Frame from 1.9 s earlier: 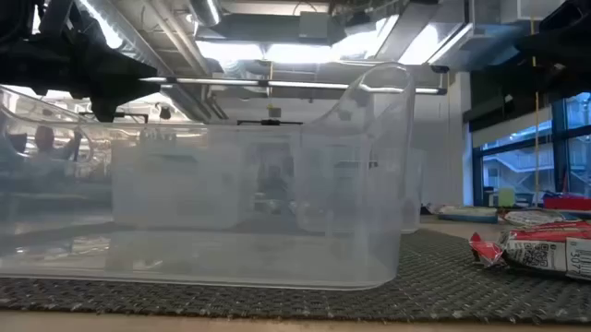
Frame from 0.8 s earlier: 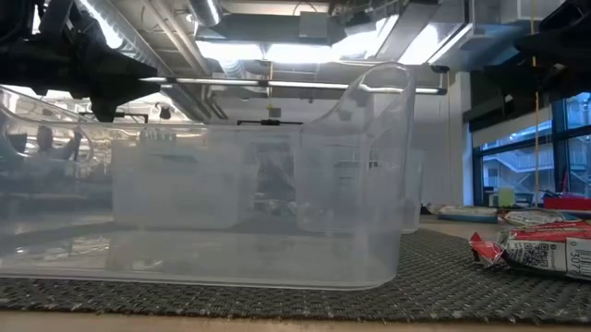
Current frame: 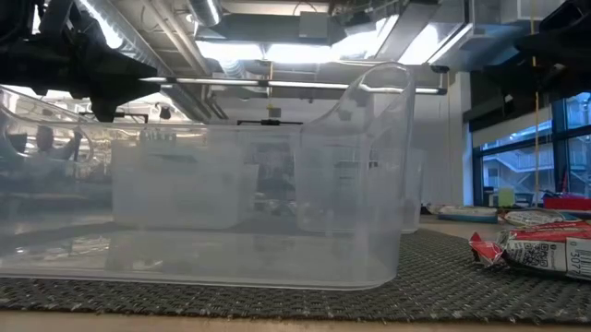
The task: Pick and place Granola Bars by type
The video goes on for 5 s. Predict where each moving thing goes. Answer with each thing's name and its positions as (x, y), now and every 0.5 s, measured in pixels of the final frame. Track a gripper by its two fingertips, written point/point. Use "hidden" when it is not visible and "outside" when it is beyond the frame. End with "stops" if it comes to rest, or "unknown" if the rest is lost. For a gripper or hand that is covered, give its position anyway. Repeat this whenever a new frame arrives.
teal and white granola bar: (467, 214) (467, 214) (467, 214) (467, 214) (467, 214) (467, 214) (467, 214) (467, 214) (467, 214) (465, 212) (447, 180)
robot's right gripper: (515, 46)/(484, 71) (515, 46)/(484, 71) (515, 45)/(484, 71) (498, 55)/(474, 74) (467, 75)/(463, 93) (469, 61)/(473, 79) (474, 129)/(486, 133) (448, 178)/(458, 177) (453, 215)/(463, 213) (459, 220)/(464, 220) (444, 193)/(446, 194)

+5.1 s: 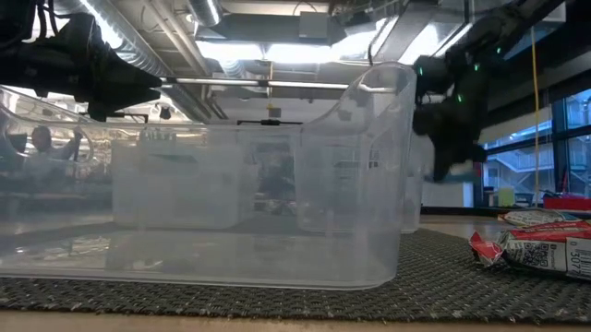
teal and white granola bar: (443, 172) (374, 78) (361, 118) (349, 157) (342, 183) (339, 206) stops
robot's left gripper: (162, 95)/(162, 84) (162, 95)/(162, 84) (162, 95)/(162, 84) (162, 95)/(162, 84) (162, 95)/(162, 84) (163, 87)/(162, 67) (162, 58)/(158, 28) (131, 96)/(150, 72) outside/(48, 115) outside outside
robot's right gripper: (430, 175)/(432, 177) (361, 84)/(362, 88) (341, 143)/(343, 146) (340, 180)/(343, 182) (339, 177)/(345, 183) (357, 95)/(360, 105) (362, 86)/(364, 94) (365, 93)/(368, 101) stops

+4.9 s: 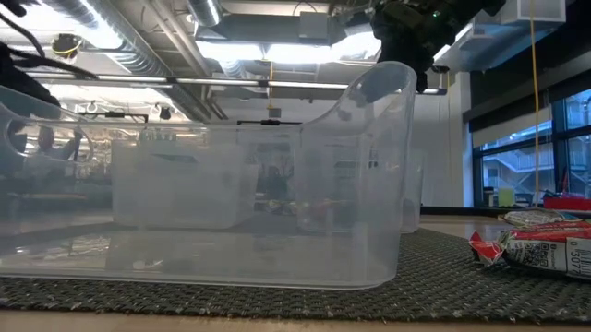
dark wrapped granola bar: hidden hidden hidden hidden hidden (97, 114) (155, 149) (187, 176) (183, 192) (175, 203) (175, 203)
robot's left gripper: outside outside outside outside outside (124, 101)/(134, 95) (205, 115)/(213, 111) (208, 170)/(216, 169) (205, 177)/(217, 176) (152, 139)/(170, 134) outside/(16, 119)

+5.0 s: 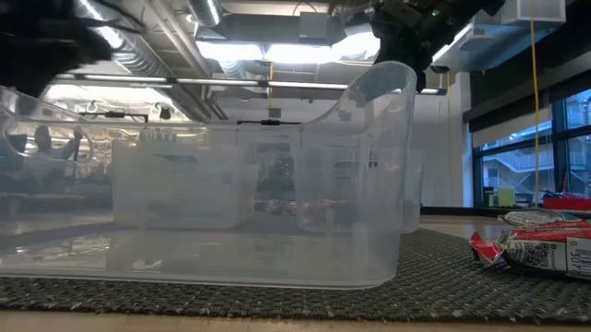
blue and green granola bar: hidden hidden hidden hidden hidden hidden hidden hidden (246, 15) (253, 75) (235, 164)
robot's left gripper: outside/(16, 119) outside outside outside outside outside outside (187, 32)/(190, 31) outside (262, 79)/(258, 74) (235, 191)/(227, 191)
robot's right gripper: (362, 90)/(367, 99) (362, 91)/(367, 99) (362, 91)/(367, 99) (362, 91)/(367, 100) (362, 91)/(367, 99) (362, 91)/(367, 99) (361, 89)/(365, 97) (368, 96)/(371, 103) (406, 114)/(414, 124) (488, 121)/(502, 127) (493, 129)/(508, 134)

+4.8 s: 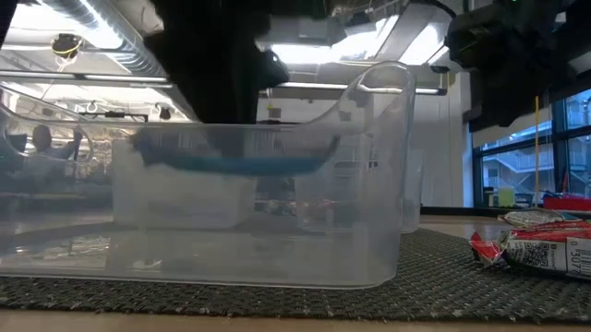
blue and green granola bar: (235, 155) (235, 176) (234, 198) (233, 219) stops
white and orange granola bar: (537, 219) (537, 219) (537, 219) (537, 219) (537, 219) (533, 213) (512, 189) (439, 102) (376, 52) (365, 98) (354, 144)
robot's left gripper: (241, 155)/(233, 153) (234, 199)/(226, 200) (236, 200)/(223, 201) (260, 82)/(251, 73) (259, 33)/(253, 21) (211, 45)/(203, 36) (113, 49)/(102, 46) (66, 31)/(50, 25) (16, 14)/outside outside outside
robot's right gripper: (489, 119)/(503, 125) (516, 154)/(533, 157) (520, 154)/(539, 158) (513, 153)/(544, 159) (525, 198)/(569, 198) (537, 235)/(567, 236) (498, 201)/(505, 202) (404, 85)/(408, 92) (362, 56)/(366, 63) (348, 132)/(354, 135) (349, 163)/(355, 165)

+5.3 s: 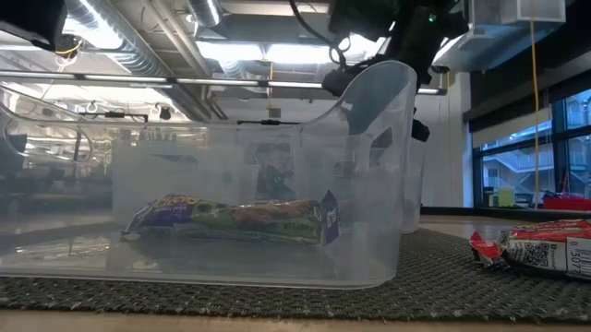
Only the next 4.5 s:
white and orange granola bar: (347, 172) (347, 172) (347, 172) (347, 172) (347, 172) (347, 174) (340, 203) stops
robot's right gripper: (349, 170)/(355, 172) (344, 168)/(357, 173) (344, 168)/(357, 173) (344, 168)/(357, 173) (344, 168)/(358, 174) (344, 168)/(357, 173) (313, 136)/(320, 145) outside outside outside

